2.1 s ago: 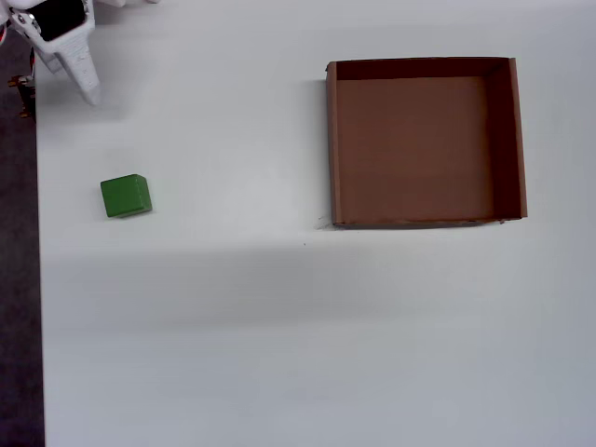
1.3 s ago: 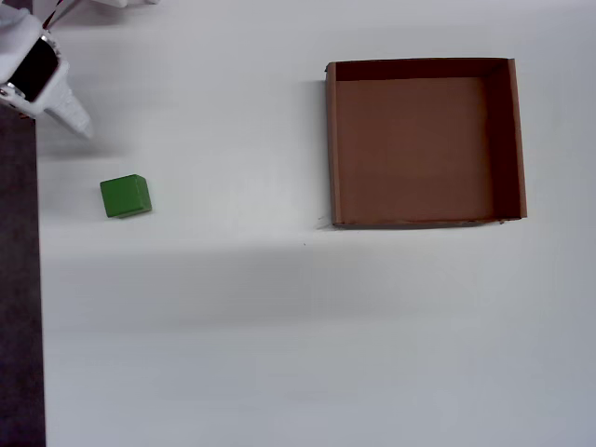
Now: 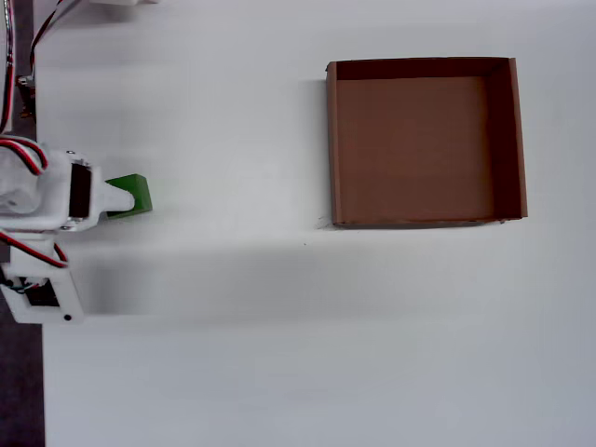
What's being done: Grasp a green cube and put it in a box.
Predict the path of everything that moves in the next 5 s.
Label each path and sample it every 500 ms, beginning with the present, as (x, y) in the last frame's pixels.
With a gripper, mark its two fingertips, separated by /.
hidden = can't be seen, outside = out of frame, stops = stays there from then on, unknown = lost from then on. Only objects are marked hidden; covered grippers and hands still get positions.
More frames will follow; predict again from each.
green cube: (126, 196) (126, 196) (127, 195) (132, 191) (133, 191) (133, 191) (134, 192) (136, 193) (139, 193) (142, 192) (145, 191)
white robot gripper: (133, 201)/(74, 198) (148, 213)/(88, 210) (157, 208)/(95, 208) (167, 195)/(104, 197) (167, 196)/(105, 197) (167, 196)/(107, 197) (165, 196)/(111, 197) (163, 196)/(115, 197) (164, 194)/(119, 195) (167, 193)/(122, 194) (170, 191)/(126, 193)

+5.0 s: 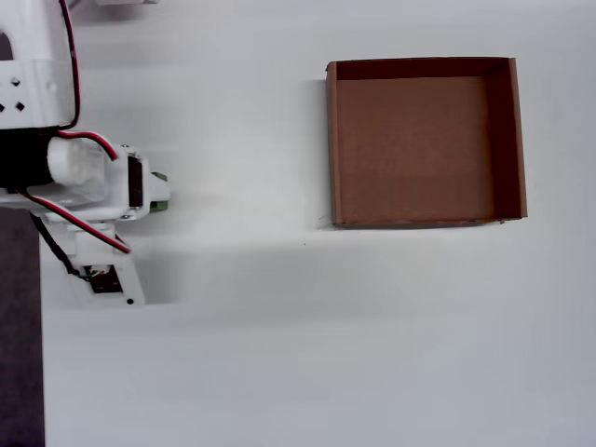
green cube: (145, 191) (186, 166) (227, 141) (268, 115) (323, 109) hidden hidden hidden hidden hidden hidden
white robot gripper: (170, 191)/(126, 193) (209, 163)/(167, 170) (247, 134)/(209, 147) (286, 106)/(250, 125) (340, 98)/(306, 119) (372, 90)/(338, 113) (387, 89)/(355, 113) (387, 96)/(356, 120) (385, 102)/(354, 126) (388, 100)/(352, 127) (392, 96)/(351, 127)

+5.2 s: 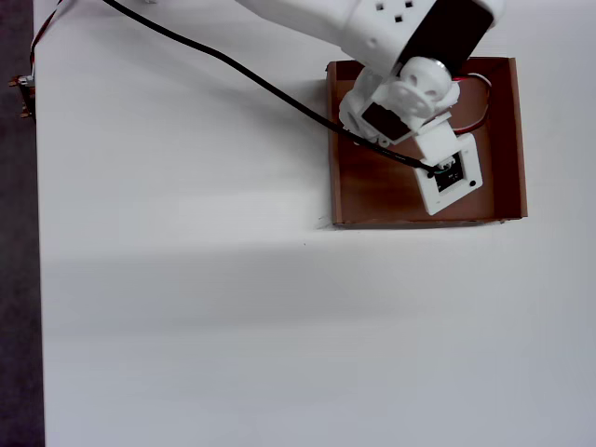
white robot gripper: (394, 94)/(350, 127) (393, 100)/(348, 134) (321, 105)/(269, 131) (193, 114)/(141, 102) (101, 119)/(52, 91) (87, 116)/(43, 87) (89, 111)/(51, 84) (92, 106)/(60, 82) stops

